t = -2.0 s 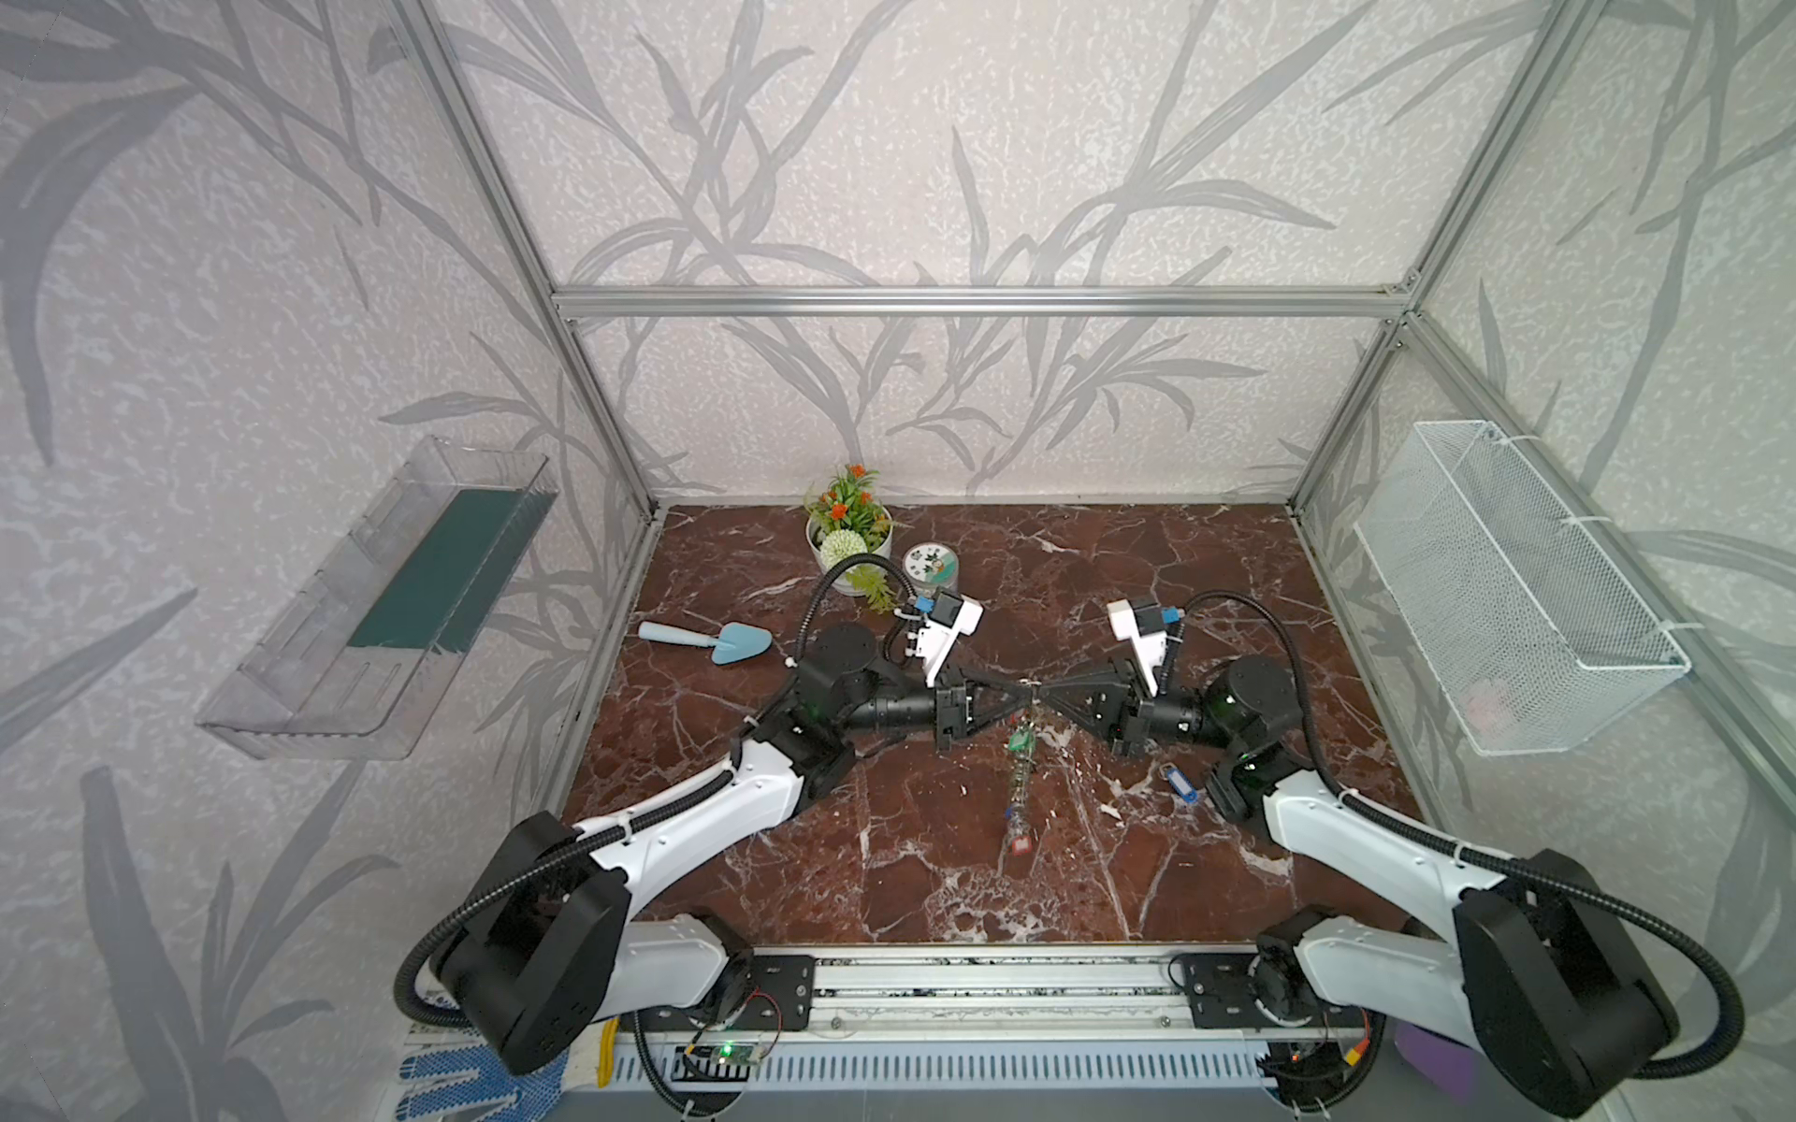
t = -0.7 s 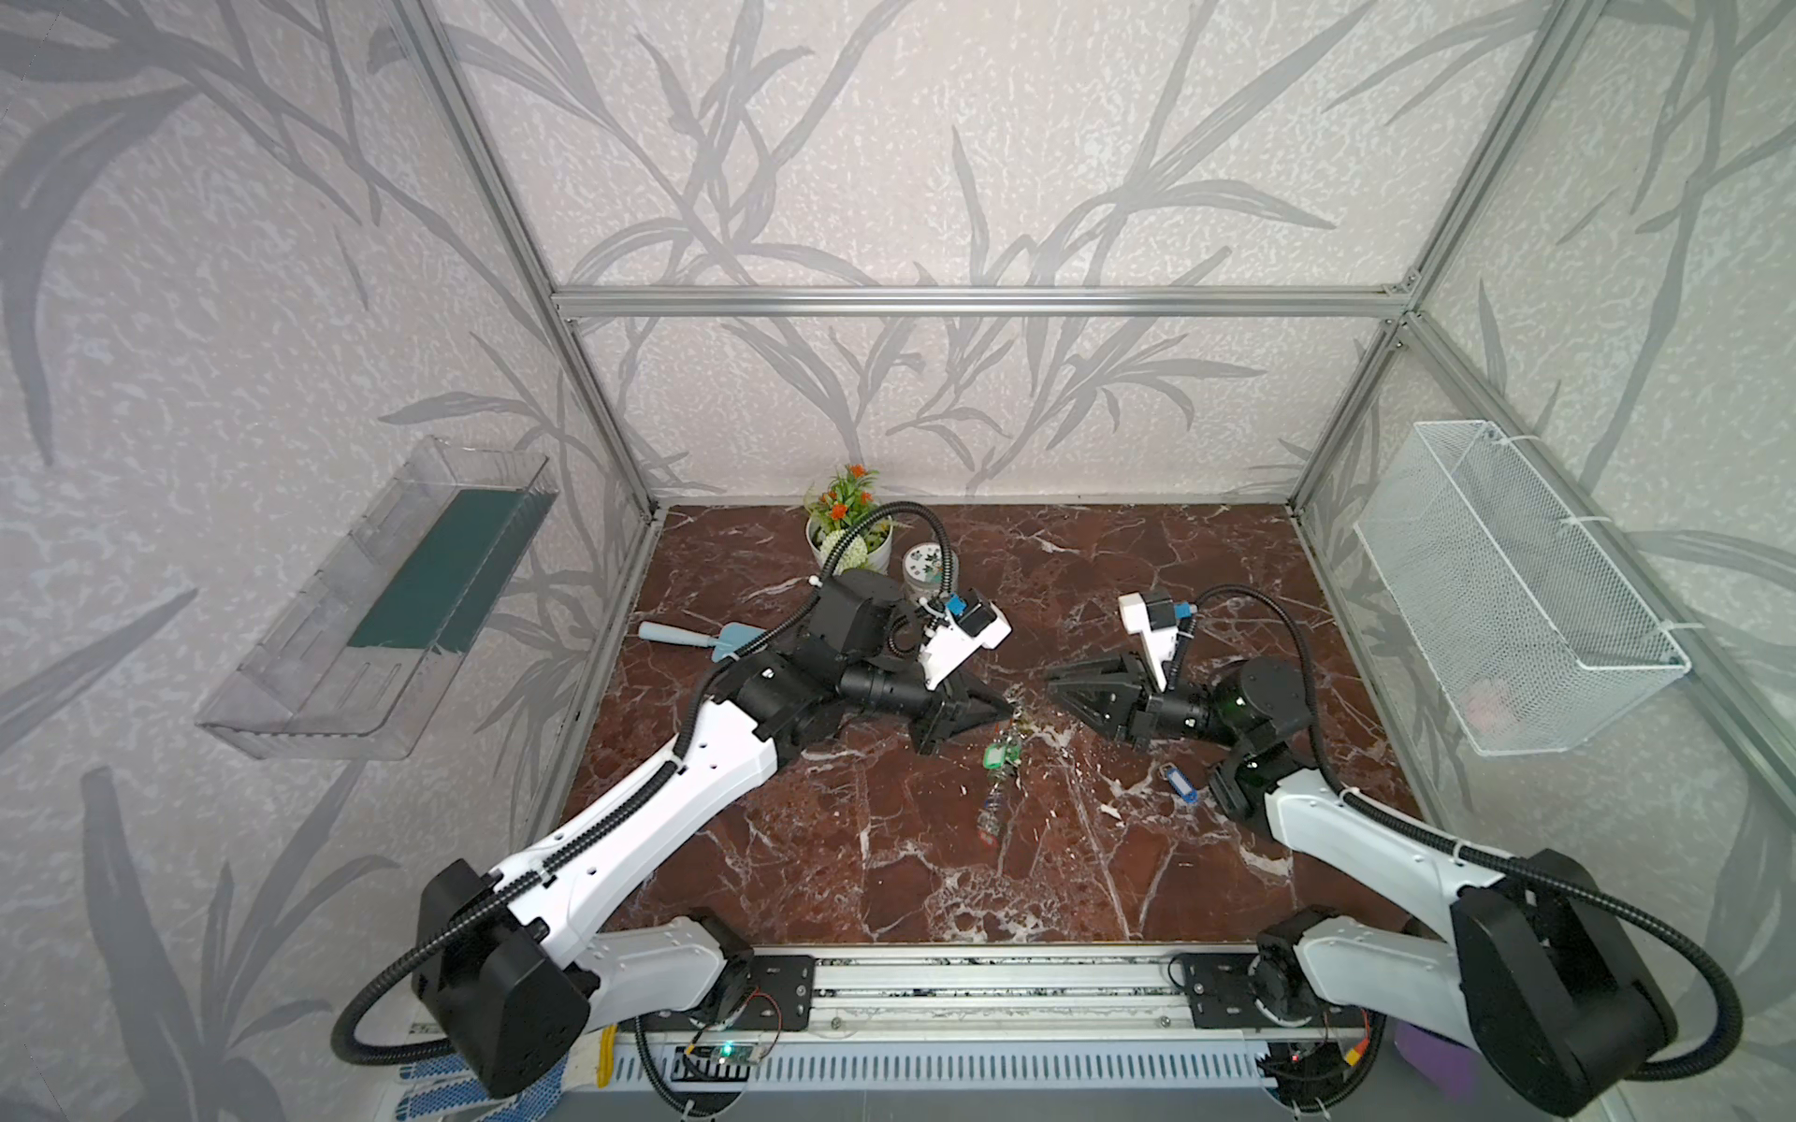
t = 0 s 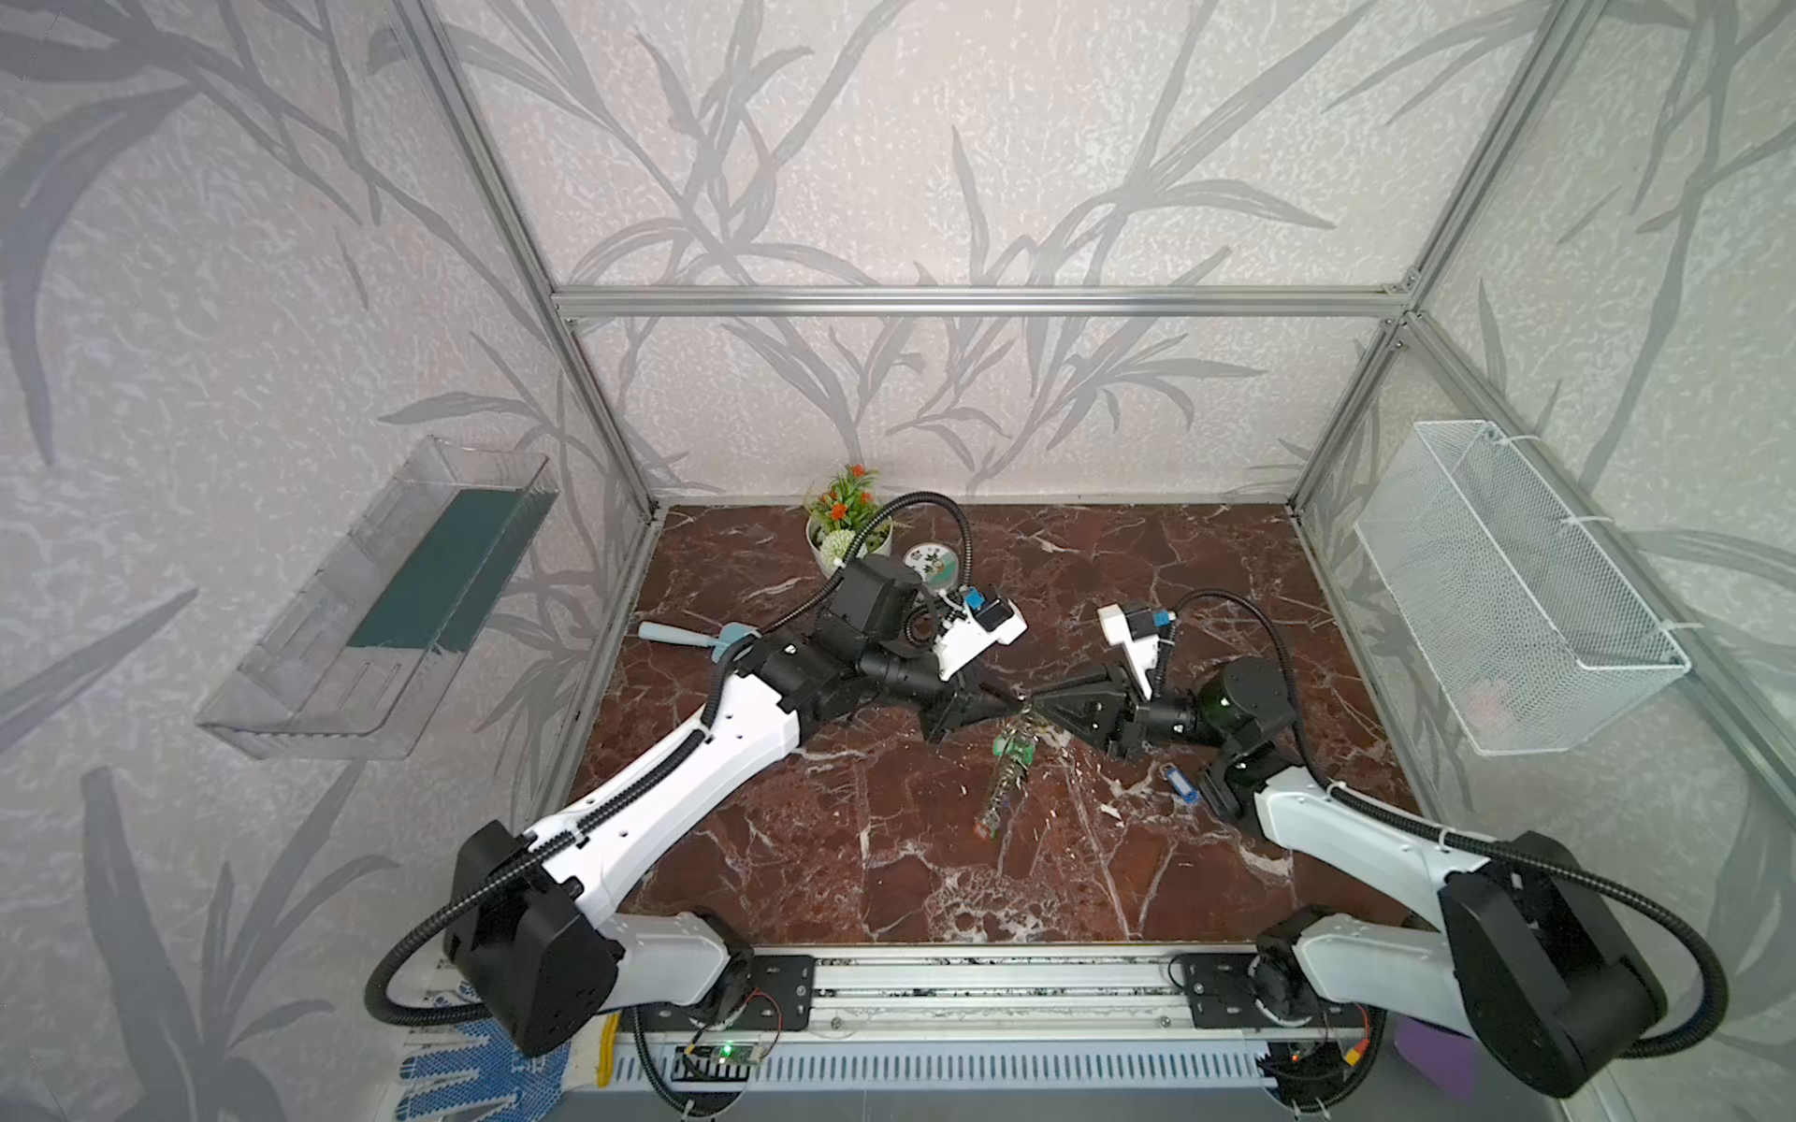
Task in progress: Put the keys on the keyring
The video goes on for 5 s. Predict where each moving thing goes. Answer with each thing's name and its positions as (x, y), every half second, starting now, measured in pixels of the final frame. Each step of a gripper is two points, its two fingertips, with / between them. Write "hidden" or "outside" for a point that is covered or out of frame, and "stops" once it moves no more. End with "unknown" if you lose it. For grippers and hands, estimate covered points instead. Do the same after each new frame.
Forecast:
keyring with colored tagged keys: (1010, 769) (1020, 781) (1021, 785) (1018, 767) (1018, 770) (1022, 783) (1033, 797) (1044, 804) (1055, 811) (1064, 827) (1064, 827)
left gripper: (1021, 698)/(1019, 707) (1026, 696)/(1024, 702) (1029, 691)/(1027, 699) (1026, 692)/(1025, 700) (1024, 693)/(1024, 701) (1027, 698)/(1027, 706) (1032, 705)/(1032, 714) (1040, 716)/(1041, 724) (1050, 726)/(1052, 735) stops
right gripper: (1030, 693)/(1030, 701) (1030, 693)/(1030, 701) (1030, 690)/(1030, 699) (1030, 690)/(1030, 698) (1030, 690)/(1030, 698) (1050, 679)/(1047, 691) (1082, 660)/(1075, 678) (1104, 665)/(1095, 682) (1122, 676)/(1114, 690) (1123, 676)/(1114, 690) (1128, 690)/(1120, 701)

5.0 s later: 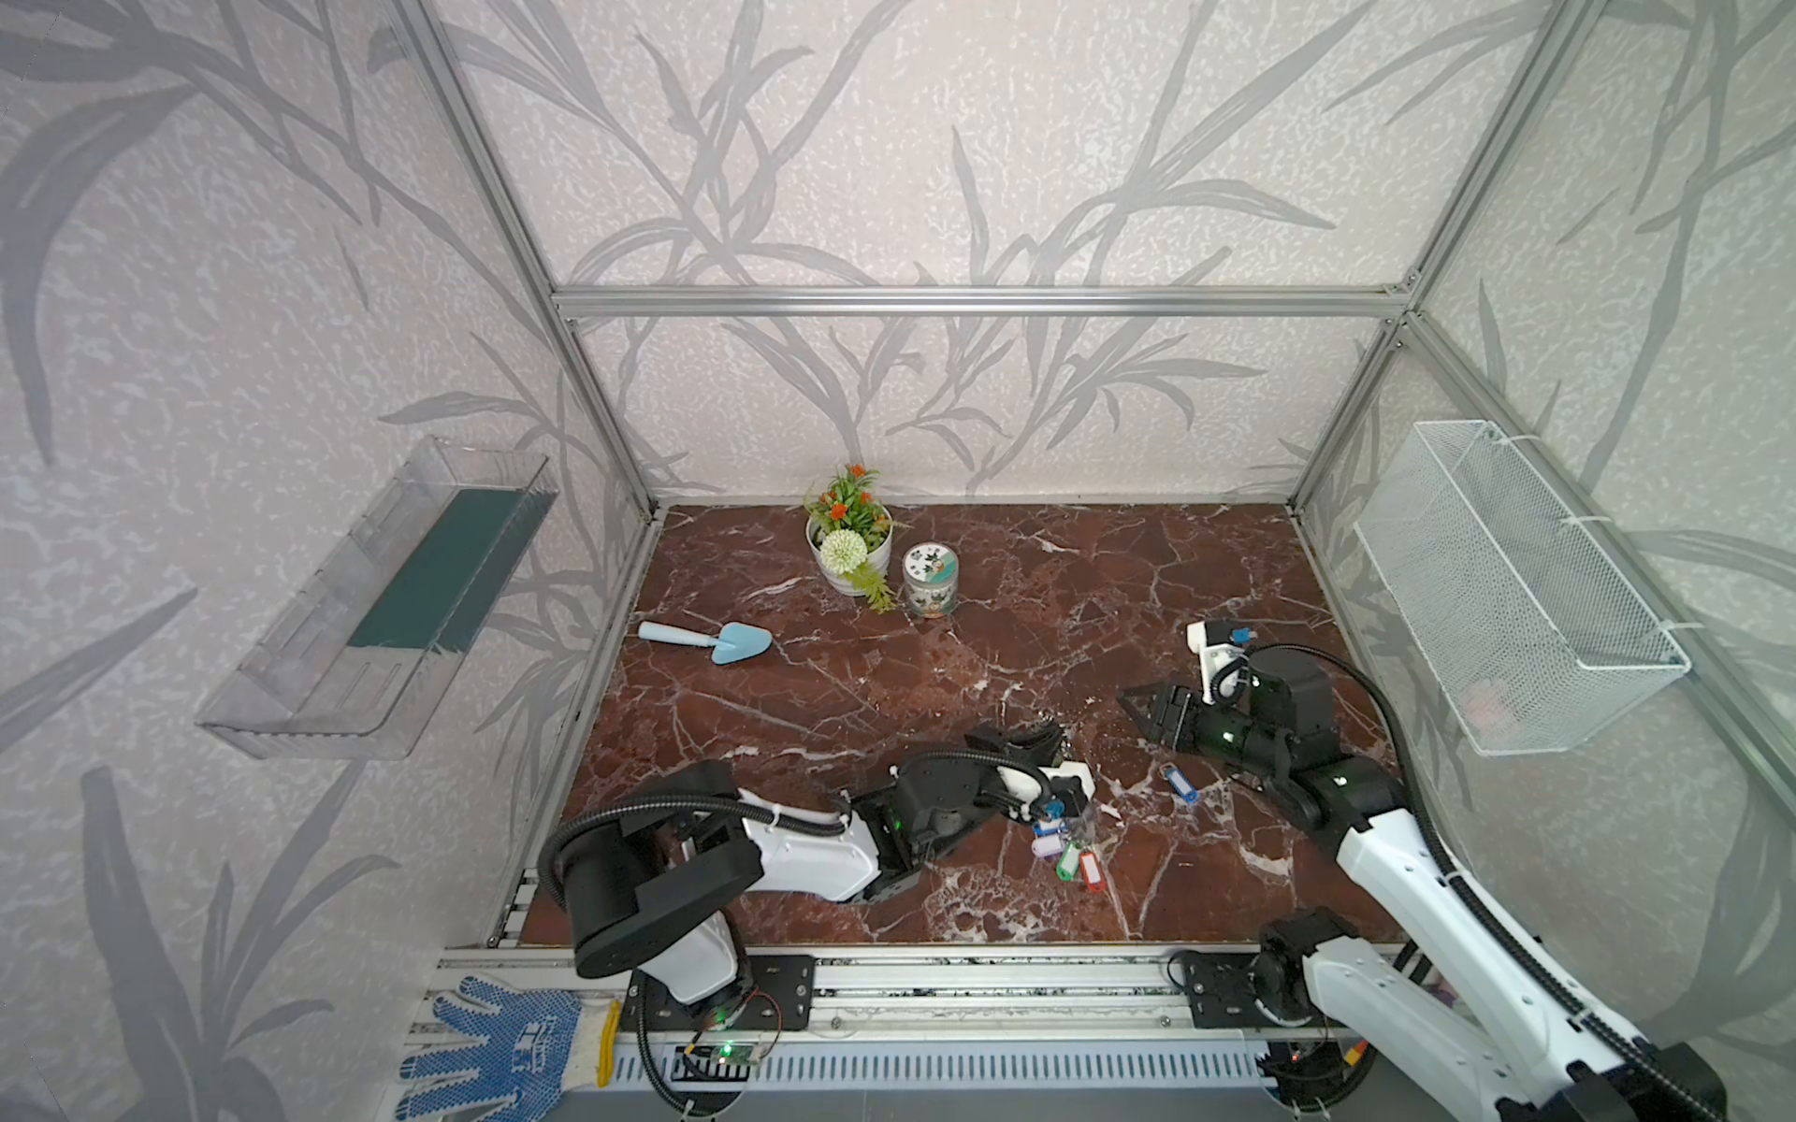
keyring with colored tagged keys: (1064, 827) (1065, 830) (1066, 833) (1068, 837) (1071, 843) (1072, 847) (1072, 845) (1068, 831) (1057, 804) (1046, 777) (1038, 777)
left gripper: (1061, 724)/(1064, 732) (1062, 725)/(1065, 733) (1064, 726)/(1066, 735) (1066, 729)/(1068, 737) (1068, 729)/(1071, 738) (1070, 729)/(1073, 738) (1069, 725)/(1071, 733) (1058, 718)/(1060, 726) (1042, 717)/(1044, 725) (1027, 715)/(1028, 724) (1028, 726)/(1027, 735)
right gripper: (1128, 690)/(1120, 701) (1109, 698)/(1102, 712) (1089, 704)/(1083, 721) (1085, 710)/(1079, 725) (1082, 715)/(1078, 728) (1080, 718)/(1078, 729) (1085, 716)/(1081, 729) (1087, 712)/(1082, 728) (1075, 711)/(1071, 725) (1063, 710)/(1060, 722) (1051, 717)/(1050, 726)

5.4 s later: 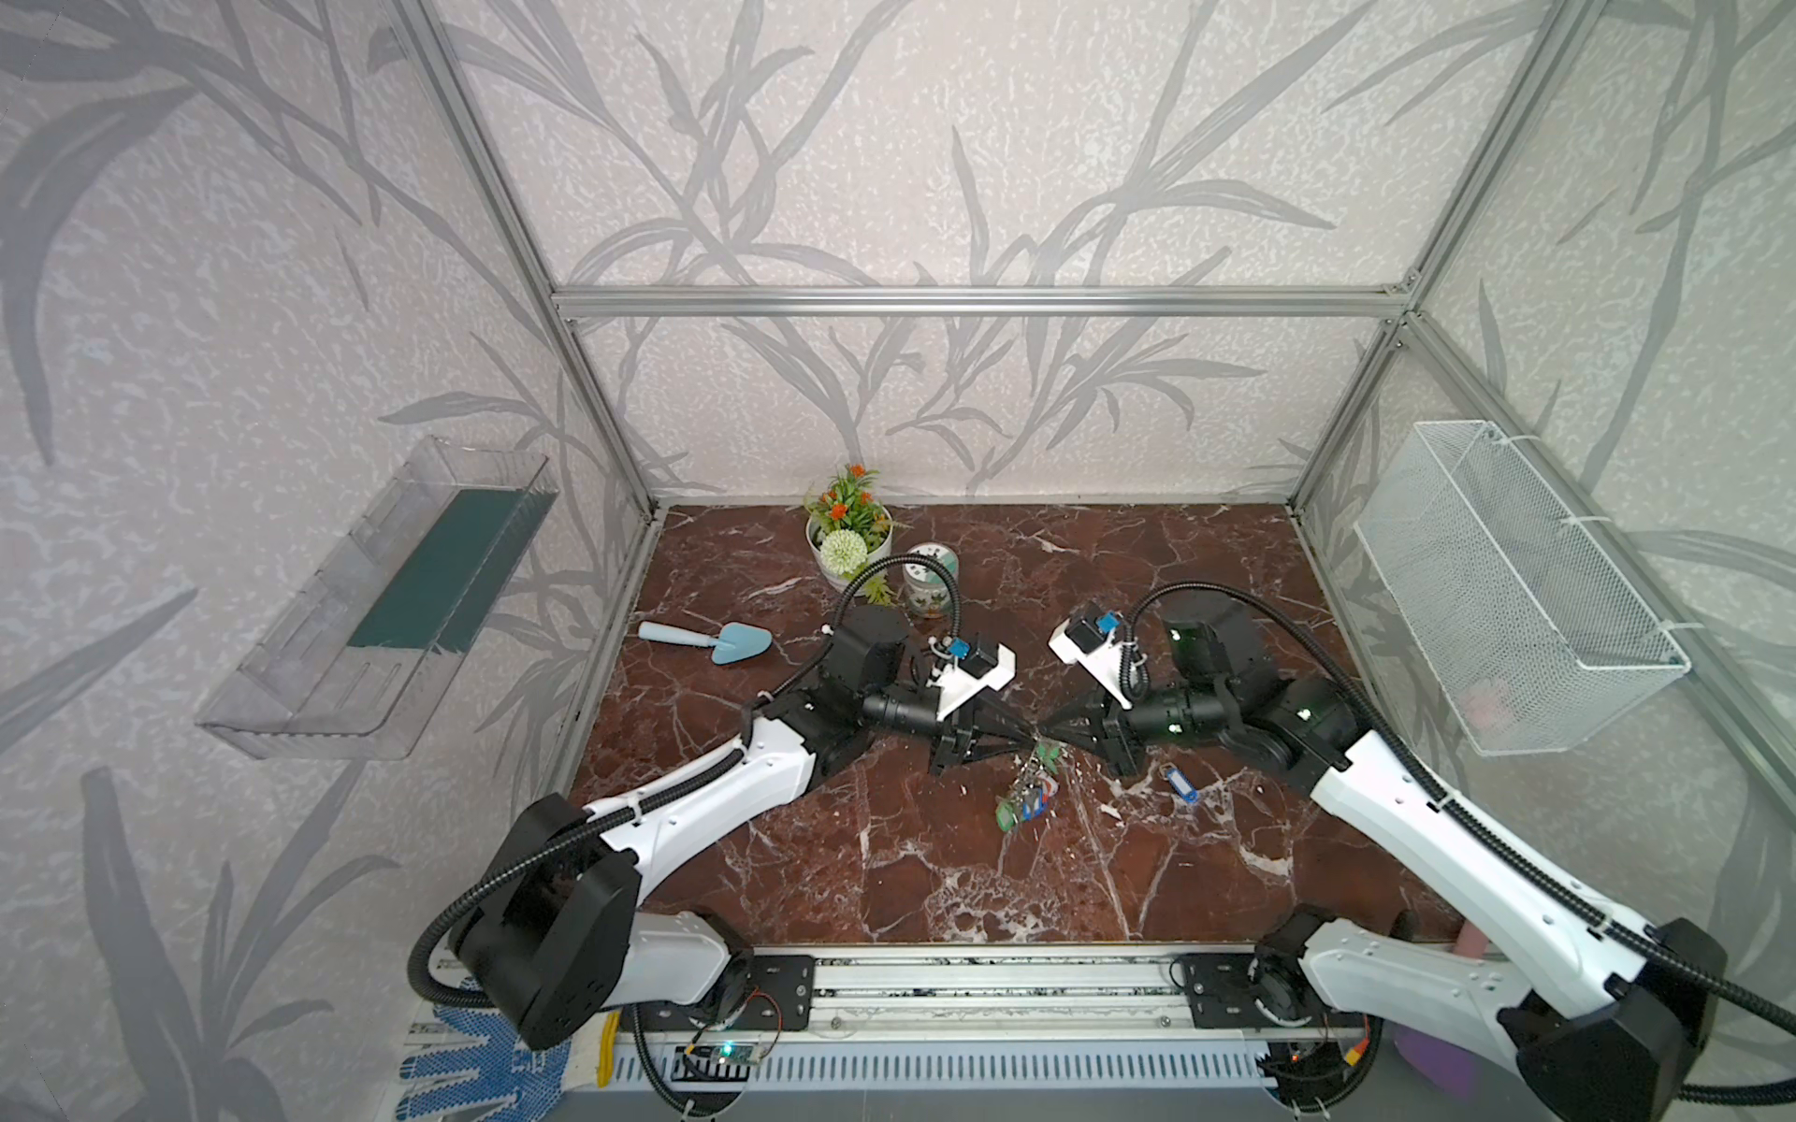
left gripper: (1033, 738)/(1030, 746) (1037, 736)/(1034, 744) (1042, 733)/(1039, 742) (1046, 724)/(1044, 731) (1048, 710)/(1048, 716) (1053, 701)/(1053, 708) (1055, 697)/(1055, 705) (1055, 696)/(1055, 705) (1054, 701)/(1054, 709) (1046, 708)/(1047, 719) (1034, 703)/(1037, 725)
right gripper: (1041, 724)/(1041, 732) (1039, 728)/(1039, 736) (1043, 726)/(1043, 736) (1052, 715)/(1053, 727) (1060, 701)/(1063, 715) (1060, 689)/(1063, 705) (1058, 683)/(1061, 700) (1058, 683)/(1061, 699) (1059, 690)/(1061, 703) (1064, 702)/(1064, 713) (1063, 705)/(1063, 716)

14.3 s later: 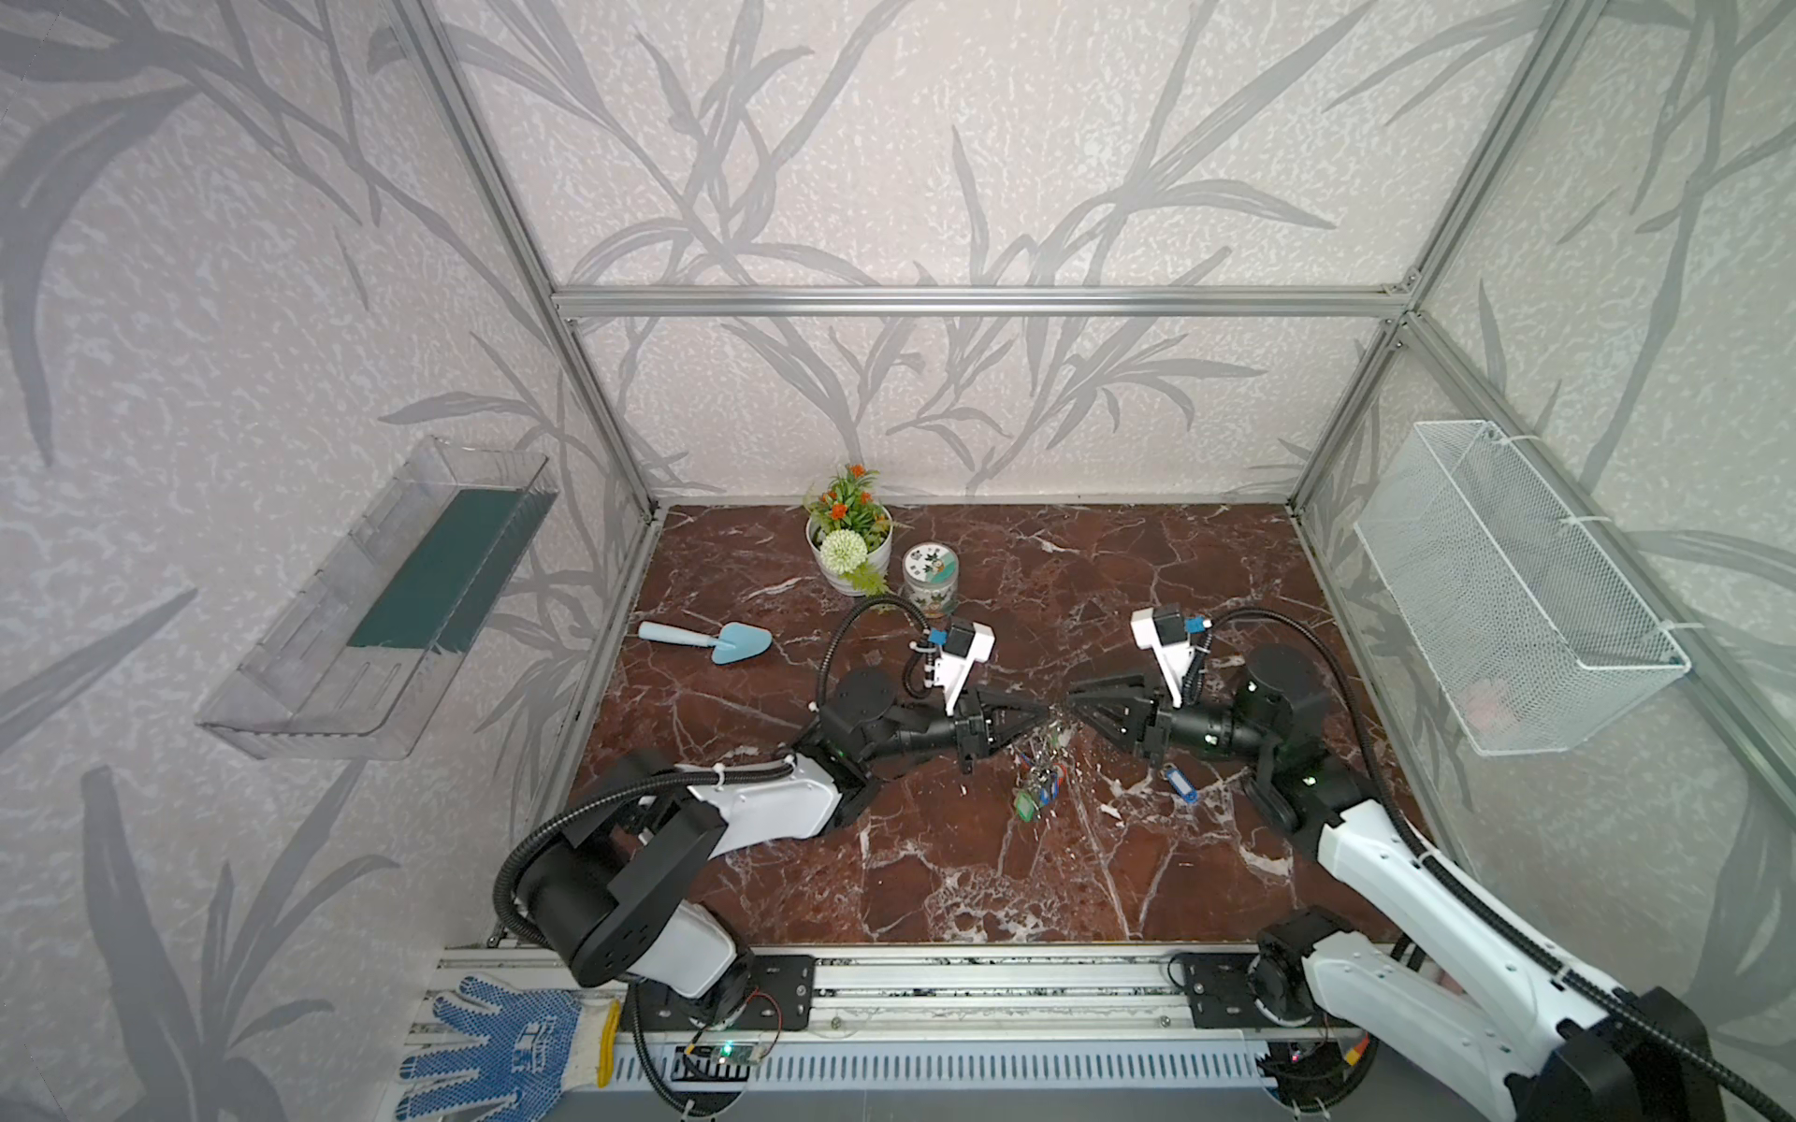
keyring with colored tagged keys: (1044, 769) (1049, 769) (1052, 769) (1052, 769) (1052, 767) (1049, 767) (1043, 769) (1040, 763) (1043, 743) (1080, 697) (1155, 679)
left gripper: (1052, 707)/(1052, 715) (1059, 704)/(1059, 712) (1064, 701)/(1064, 710) (1064, 701)/(1064, 710) (1064, 701)/(1064, 710) (1061, 700)/(1062, 711) (1053, 685)/(1057, 708) (1028, 657)/(1031, 688) (995, 655)/(992, 675) (1021, 698)/(1010, 715) (1085, 767)/(1072, 784)
right gripper: (1069, 684)/(1069, 707) (1069, 689)/(1071, 708) (1069, 693)/(1071, 710) (1066, 696)/(1066, 710) (1065, 697)/(1065, 710) (1061, 700)/(1061, 711) (1056, 702)/(1056, 712) (1055, 701)/(1055, 709) (1065, 678)/(1064, 686) (1114, 633)/(1111, 641) (1199, 631)/(1194, 641)

